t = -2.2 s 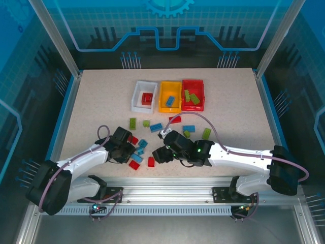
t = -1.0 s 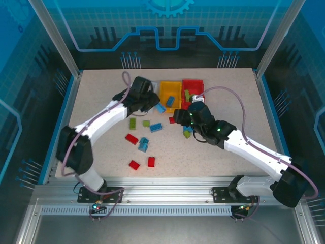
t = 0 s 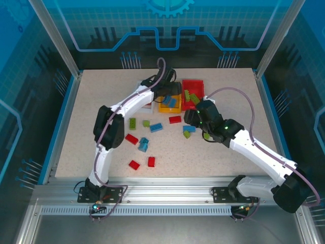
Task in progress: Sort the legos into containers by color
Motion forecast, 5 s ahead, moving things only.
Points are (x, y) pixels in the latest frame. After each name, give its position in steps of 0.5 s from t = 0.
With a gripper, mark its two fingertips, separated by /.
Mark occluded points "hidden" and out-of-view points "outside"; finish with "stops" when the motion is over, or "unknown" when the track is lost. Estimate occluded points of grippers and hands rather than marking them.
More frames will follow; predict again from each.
green lego brick: (206, 134) (206, 134) (207, 134) (200, 120) (191, 101) stops
red lego brick: (134, 165) (134, 165) (134, 165) (134, 165) (134, 165) (134, 165) (134, 165) (134, 165) (133, 157) (138, 121) (147, 98)
robot's left gripper: (169, 90)/(179, 89) (170, 114)/(181, 115) (172, 123)/(182, 125) (167, 118)/(178, 119) (157, 114)/(169, 115) (136, 119)/(150, 117) (122, 161)/(133, 154) (127, 169)/(137, 159) (131, 166)/(135, 162) (135, 110)/(139, 108) (141, 96)/(145, 95)
robot's right gripper: (189, 113)/(201, 116) (206, 129)/(219, 134) (203, 132)/(211, 136) (197, 117)/(202, 118) (190, 96)/(195, 97) (188, 93)/(198, 95) (154, 156)/(163, 146) (150, 170)/(158, 158) (150, 168)/(158, 157) (151, 122)/(168, 114) (153, 111)/(170, 106)

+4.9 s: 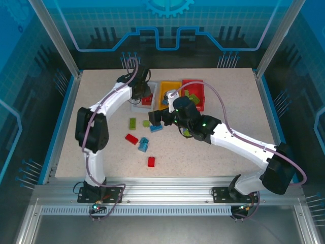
small green lego brick: (186, 134) hidden hidden hidden hidden (188, 145) (188, 145) hidden hidden hidden hidden
robot's left gripper: (141, 95)/(145, 94) (138, 99)/(147, 98) (136, 91)/(147, 89) (159, 128)/(169, 128) (159, 136)/(168, 137) (163, 130)/(174, 131) (160, 137)/(170, 138) (158, 141)/(167, 141) (173, 119)/(184, 118) (177, 110)/(188, 109) (171, 110)/(183, 109)
robot's right gripper: (151, 112)/(169, 106) (154, 111)/(172, 107) (165, 112)/(182, 111) (181, 135)/(194, 134) (184, 133)/(188, 133) (183, 124)/(190, 124) (183, 146)/(195, 143) (186, 147)/(191, 145) (195, 104)/(200, 104) (196, 85)/(200, 86) (190, 86)/(199, 88)

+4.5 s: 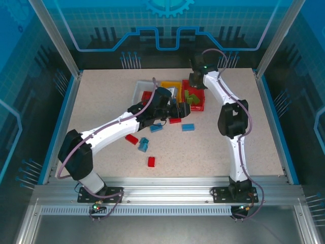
red lego brick: (132, 139) (132, 139) (132, 139) (132, 139) (132, 139) (136, 107) (142, 95) hidden hidden (139, 101) (139, 101)
robot's left gripper: (177, 110)/(188, 109) (165, 111)/(177, 110) (128, 135)/(139, 127) (128, 143)/(136, 134) (131, 140)/(133, 137) (135, 104)/(139, 102) (138, 90)/(143, 90) (136, 92)/(145, 93) (145, 104)/(156, 104) (162, 132)/(172, 134) (163, 129)/(173, 131)
robot's right gripper: (194, 85)/(199, 86) (189, 86)/(198, 87) (154, 125)/(164, 118) (152, 141)/(161, 134) (150, 142)/(159, 134) (159, 117)/(171, 114) (155, 107)/(167, 106) (155, 109)/(168, 108) (182, 120)/(195, 124) (188, 120)/(196, 129) (188, 128)/(191, 133)

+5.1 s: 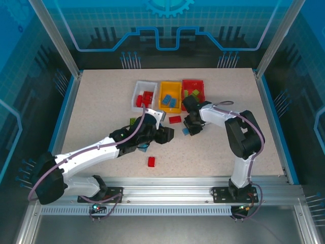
blue lego brick: (188, 130) (181, 114) (174, 98) (172, 93) (175, 92) stops
red lego brick: (151, 162) (151, 162) (151, 162) (151, 162) hidden hidden hidden hidden hidden (144, 91) (144, 91)
robot's left gripper: (163, 128)/(173, 131) (151, 115)/(162, 115) (148, 110)/(158, 107) (146, 117)/(156, 114) (144, 157)/(156, 156) (145, 164)/(156, 164) (147, 147)/(152, 146) (140, 99)/(145, 97) (141, 89)/(147, 87) (138, 89)/(146, 87) (123, 115)/(133, 111)
robot's right gripper: (188, 128)/(191, 132) (179, 110)/(182, 112) (169, 93)/(173, 94) (163, 90)/(172, 92) (162, 128)/(175, 125) (174, 154)/(185, 149) (170, 152)/(180, 148) (146, 113)/(158, 109) (150, 108)/(162, 106) (152, 111)/(165, 110) (139, 117)/(150, 113)

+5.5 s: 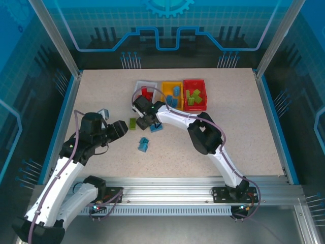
red lego brick: hidden hidden (175, 119) (175, 119) hidden hidden hidden hidden hidden hidden (149, 102)
robot's left gripper: (117, 131)/(126, 126) (117, 132)/(126, 127) (134, 129)/(142, 126) (166, 108)/(175, 107) (167, 109)/(179, 110) (166, 117)/(177, 124) (169, 116)/(178, 124) (170, 118)/(178, 125) (168, 125)/(173, 128) (140, 104)/(146, 104) (140, 100)/(149, 99)
robot's right gripper: (142, 124)/(149, 118) (144, 125)/(147, 122) (160, 102)/(164, 100) (190, 85)/(194, 85) (189, 87)/(197, 88) (185, 120)/(197, 119) (191, 125)/(202, 125) (191, 126)/(202, 125) (190, 126)/(201, 126) (163, 131)/(173, 126) (157, 127)/(168, 122)

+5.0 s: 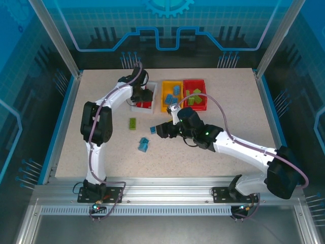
blue lego brick: (156, 129) hidden hidden hidden hidden hidden hidden hidden hidden (167, 95) (167, 95)
robot's left gripper: (140, 100)/(149, 99) (137, 100)/(147, 98) (131, 121)/(141, 118) (129, 128)/(139, 125) (137, 123)/(146, 118) (154, 100)/(165, 97) (157, 98)/(168, 98) (133, 116)/(145, 115) (122, 133)/(134, 130) (133, 151)/(145, 145) (139, 153)/(149, 143)
robot's right gripper: (157, 127)/(168, 122) (157, 132)/(168, 123) (156, 135)/(165, 123) (158, 128)/(161, 124) (168, 111)/(173, 109) (168, 93)/(172, 93) (166, 96)/(175, 95) (165, 94)/(174, 92) (151, 125)/(160, 121) (164, 136)/(174, 131) (168, 141)/(178, 136)

